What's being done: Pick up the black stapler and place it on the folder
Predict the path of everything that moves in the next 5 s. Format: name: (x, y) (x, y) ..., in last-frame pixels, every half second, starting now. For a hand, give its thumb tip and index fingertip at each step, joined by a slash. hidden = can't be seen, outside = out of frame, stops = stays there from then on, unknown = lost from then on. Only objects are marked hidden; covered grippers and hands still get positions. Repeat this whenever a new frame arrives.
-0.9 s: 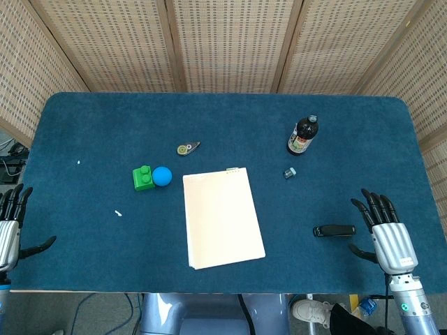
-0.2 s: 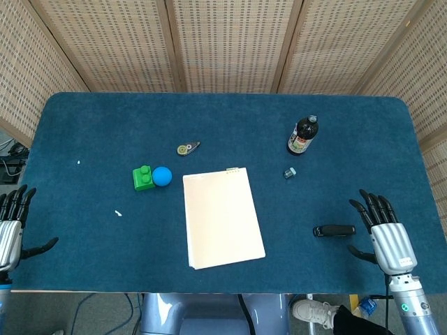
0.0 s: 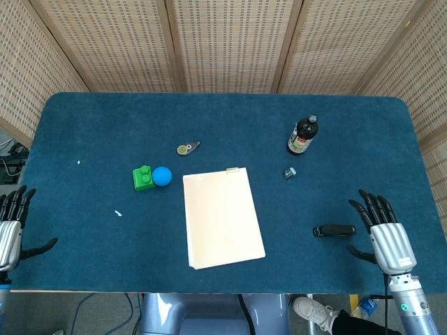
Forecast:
black stapler: (335, 230) (335, 230) (335, 230) (335, 230) (335, 230) (334, 231) (326, 230) (302, 228) (258, 232) (217, 240) (208, 242)
left robot hand: (58, 239)/(36, 188) (58, 240)/(36, 189) (59, 240)/(38, 189) (56, 239)/(34, 189) (55, 238)/(33, 188) (53, 237)/(28, 186) (51, 236)/(24, 186) (51, 236)/(25, 185) (49, 235)/(23, 185) (48, 234)/(20, 184) (47, 233)/(19, 184)
right robot hand: (347, 246)/(349, 200) (341, 249)/(339, 210) (331, 247)/(328, 216) (326, 244)/(323, 216) (324, 239)/(323, 216) (323, 235)/(324, 217) (314, 233)/(316, 218) (291, 232)/(291, 216) (248, 238)/(244, 221) (207, 247)/(200, 231) (199, 249)/(192, 233)

